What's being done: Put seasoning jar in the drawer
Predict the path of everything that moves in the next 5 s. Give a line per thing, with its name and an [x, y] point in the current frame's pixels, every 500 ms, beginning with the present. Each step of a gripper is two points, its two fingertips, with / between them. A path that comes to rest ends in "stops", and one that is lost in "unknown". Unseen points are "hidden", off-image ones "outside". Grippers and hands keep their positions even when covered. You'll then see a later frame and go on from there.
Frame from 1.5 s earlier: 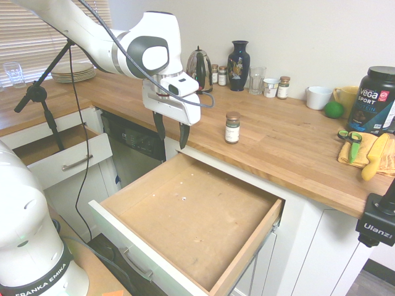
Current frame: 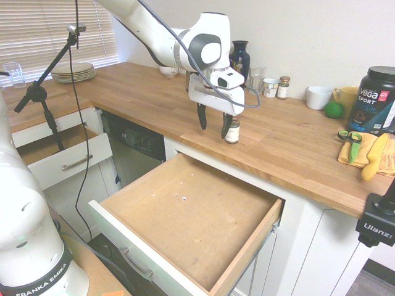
seasoning jar with copper lid: [232, 128] [232, 128] [232, 128] [232, 128] [232, 128] [232, 127] [228, 121] [203, 126] [183, 151] [186, 179] [185, 192]
gripper: [224, 136]/[207, 128] [229, 139]/[212, 131] [235, 142]/[219, 134] [239, 142]/[222, 134] [237, 141]/[225, 135] [235, 139]/[227, 135] [232, 131]/[223, 127] [208, 139]/[199, 135] [189, 165]/[180, 160] [191, 191]/[182, 185] [190, 216]/[182, 209]

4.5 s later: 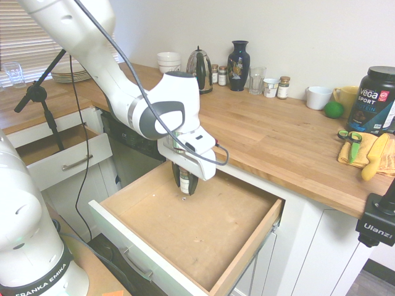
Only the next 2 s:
seasoning jar with copper lid: [186, 179] [185, 192] [184, 206] [182, 216] [181, 218]
gripper: [191, 191]/[182, 185] [190, 216]/[182, 209] [187, 223]/[179, 216] [188, 224]/[178, 215] [191, 221]/[175, 208]

